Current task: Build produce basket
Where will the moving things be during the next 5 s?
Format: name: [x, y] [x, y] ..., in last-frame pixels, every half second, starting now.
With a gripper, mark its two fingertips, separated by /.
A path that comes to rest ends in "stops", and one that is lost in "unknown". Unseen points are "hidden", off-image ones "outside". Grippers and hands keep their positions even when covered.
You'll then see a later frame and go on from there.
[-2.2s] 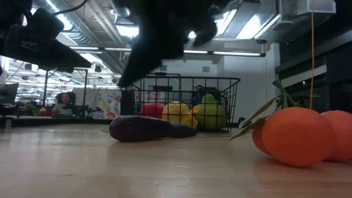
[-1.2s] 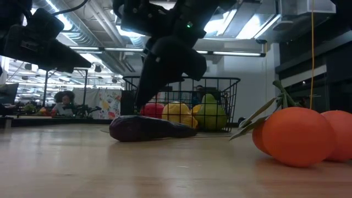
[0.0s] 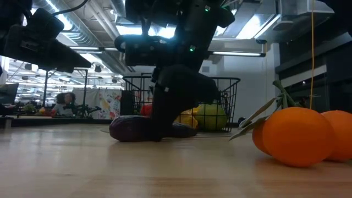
purple eggplant: [151, 128] [156, 89] [161, 50] [173, 26] [180, 52] [180, 61] [182, 73] [188, 105] stops
robot's right gripper: [156, 141]/[153, 130] [159, 142]/[160, 139] [158, 94]/[159, 95] [173, 23]/[174, 23] [174, 55]/[176, 55] [175, 64]/[177, 65] [175, 64]/[179, 65] [180, 65]/[184, 66] [179, 35]/[184, 40] [201, 20]/[204, 30] outside

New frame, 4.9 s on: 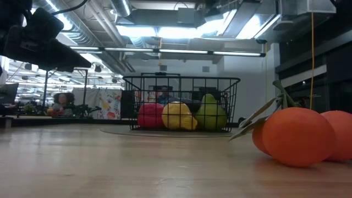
bunch of dark grapes: hidden hidden hidden hidden hidden hidden [295, 69] [221, 40] [200, 44] [189, 29] [179, 26]
robot's right gripper: outside/[216, 2] outside outside outside outside outside [278, 65]/[277, 64] [217, 48]/[217, 47] [202, 58]/[203, 57] [187, 36]/[188, 36] [177, 34]/[179, 36]

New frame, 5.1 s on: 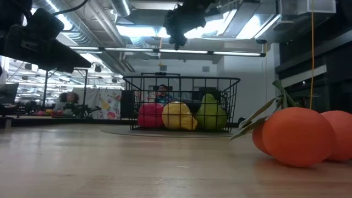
bunch of dark grapes: [178, 26] [169, 19] [167, 25] [164, 53] [157, 99] stops
robot's right gripper: [175, 32]/[177, 34] [166, 21]/[168, 24] [162, 29]/[165, 32] [163, 32]/[167, 36] [164, 33]/[170, 39] [199, 17]/[199, 33] outside/[244, 5] [277, 0]/[258, 19] [327, 61]/[290, 74] [318, 66]/[282, 79] [317, 111]/[283, 112]

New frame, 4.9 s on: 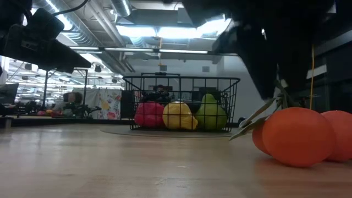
cluster of oranges with leaves: [303, 133] [297, 132] [243, 102] [198, 67] [164, 42] [176, 55] [188, 56] [197, 49] [201, 56] [204, 65] [196, 64]
robot's right gripper: [313, 94]/[281, 99] [311, 126]/[289, 124] [262, 97]/[262, 97] [185, 33]/[185, 33] [171, 39]/[171, 39] [179, 53]/[179, 53] [196, 62]/[196, 62] [207, 31]/[207, 31] [206, 36]/[206, 36] [210, 64]/[210, 64] [202, 63]/[203, 63]

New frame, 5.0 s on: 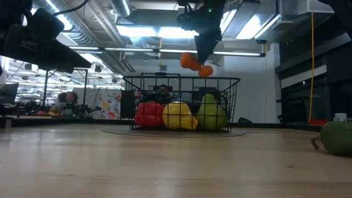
cluster of oranges with leaves: [196, 64] [195, 96] stops
green cucumber: [341, 139] [341, 139] [341, 139] [341, 139] [341, 139] [340, 140] [343, 139] [330, 123] [260, 92] [153, 39] [191, 14]
robot's right gripper: [202, 63]/[203, 63] [201, 62]/[205, 63] [227, 54]/[230, 57] [255, 50]/[256, 54] [317, 89]/[316, 92] outside outside outside [243, 97]/[243, 103] [132, 7]/[139, 14] [180, 17]/[185, 14]

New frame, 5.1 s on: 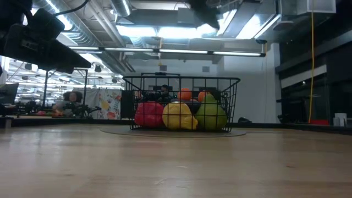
green cucumber: [202, 11] [225, 23] [205, 36] [180, 30] [180, 36] [177, 43] [183, 78] [188, 99] stops
robot's right gripper: [194, 10]/[199, 6] [217, 23]/[221, 22] [206, 44]/[210, 44] [164, 0]/[166, 8] [172, 28]/[175, 34] [169, 37]/[172, 42] [169, 40]/[174, 47] [182, 49]/[191, 57] [217, 42]/[218, 52] outside/[236, 14] outside

